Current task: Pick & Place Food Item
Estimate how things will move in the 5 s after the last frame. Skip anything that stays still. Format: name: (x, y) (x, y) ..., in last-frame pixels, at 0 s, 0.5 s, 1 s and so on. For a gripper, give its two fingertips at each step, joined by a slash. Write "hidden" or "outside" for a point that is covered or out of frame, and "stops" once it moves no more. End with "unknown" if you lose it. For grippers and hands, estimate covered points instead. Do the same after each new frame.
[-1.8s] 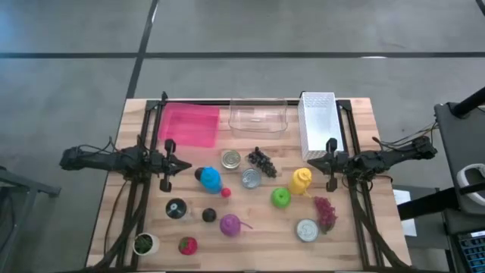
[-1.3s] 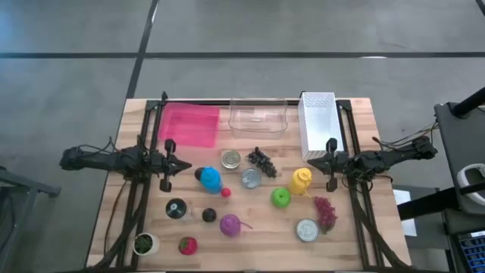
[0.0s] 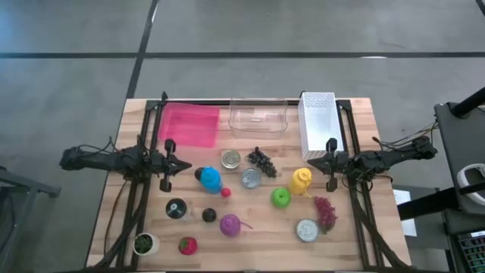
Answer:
robot's right gripper: (307, 162)/(307, 162) (307, 162)/(307, 162) (313, 155)/(313, 155) (313, 155)/(313, 155) (319, 154)/(319, 154) (328, 157)/(328, 157) (322, 166)/(322, 166) (324, 170)/(324, 170) (320, 176)/(318, 171) (315, 184)/(311, 175) (310, 181)/(307, 173)

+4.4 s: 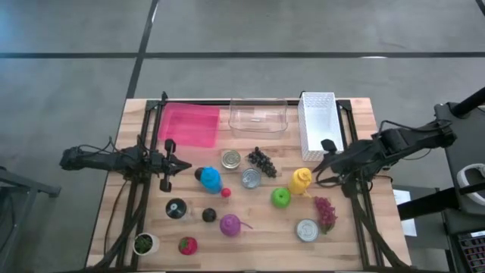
yellow mustard bottle: (300, 181) (300, 181) (300, 181) (300, 181) (299, 180) (299, 180) (299, 180) (299, 180) (298, 177) (299, 171) (308, 146)
robot's right gripper: (316, 183)/(312, 174) (310, 181)/(307, 173) (307, 178)/(305, 172) (306, 175)/(305, 168) (305, 175)/(304, 169) (305, 174)/(304, 170) (305, 174)/(304, 170) (305, 174)/(304, 170) (306, 171)/(305, 168) (313, 164)/(312, 161) (324, 139)/(324, 136)

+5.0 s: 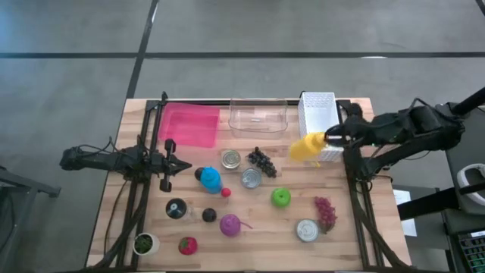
yellow mustard bottle: (308, 146) (314, 118) (319, 107) (324, 98) (324, 103) (323, 107) stops
robot's right gripper: (324, 139)/(324, 136) (329, 111)/(331, 108) (325, 93)/(327, 91) (332, 86)/(335, 84) (329, 92)/(331, 91) (326, 97)/(329, 96) (326, 100)/(328, 99) (325, 101)/(328, 100) (323, 103)/(330, 99) (322, 102)/(330, 98) (323, 97)/(332, 94)

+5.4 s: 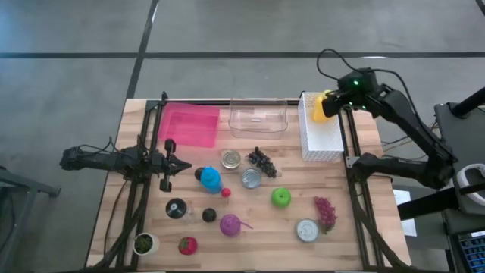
robot's left gripper: (192, 166)/(192, 167) (192, 166)/(192, 167) (192, 166)/(192, 167) (192, 166)/(192, 167) (192, 166)/(192, 167) (192, 166)/(192, 167) (192, 166)/(192, 167) (192, 166)/(192, 167) (191, 164)/(191, 165) (182, 157)/(182, 158) (200, 157)/(200, 158)
robot's right gripper: (327, 98)/(335, 94) (328, 116)/(333, 111) (328, 129)/(329, 126) (324, 131)/(325, 131) (321, 147)/(321, 146) stops

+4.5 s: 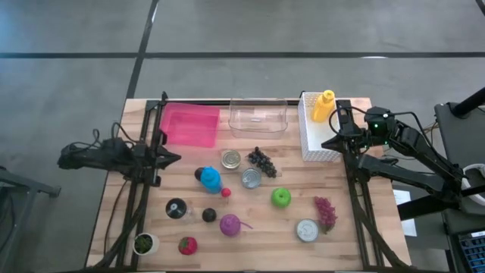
robot's left gripper: (182, 157)/(182, 158) (200, 157)/(200, 158) (215, 155)/(214, 156) (212, 157)/(212, 158) (196, 164)/(196, 164) (186, 166)/(186, 167) (187, 168)/(188, 169) (189, 166)/(189, 167) (188, 168)/(188, 169) (195, 165)/(196, 177) (197, 161)/(200, 179)

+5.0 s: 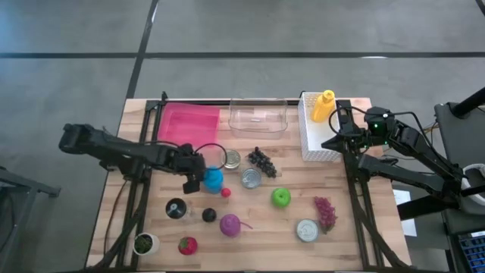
dark round fruit: (202, 174) hidden hidden hidden hidden (202, 172) (199, 167) (189, 142) (187, 134) (185, 125) (182, 118)
robot's left gripper: (197, 161)/(200, 179) (198, 162)/(200, 180) (199, 167)/(201, 185) (199, 170)/(200, 186) (199, 172)/(200, 183) (199, 171)/(200, 183) (192, 162)/(196, 173) (183, 141)/(193, 148) (170, 129)/(182, 131) stops

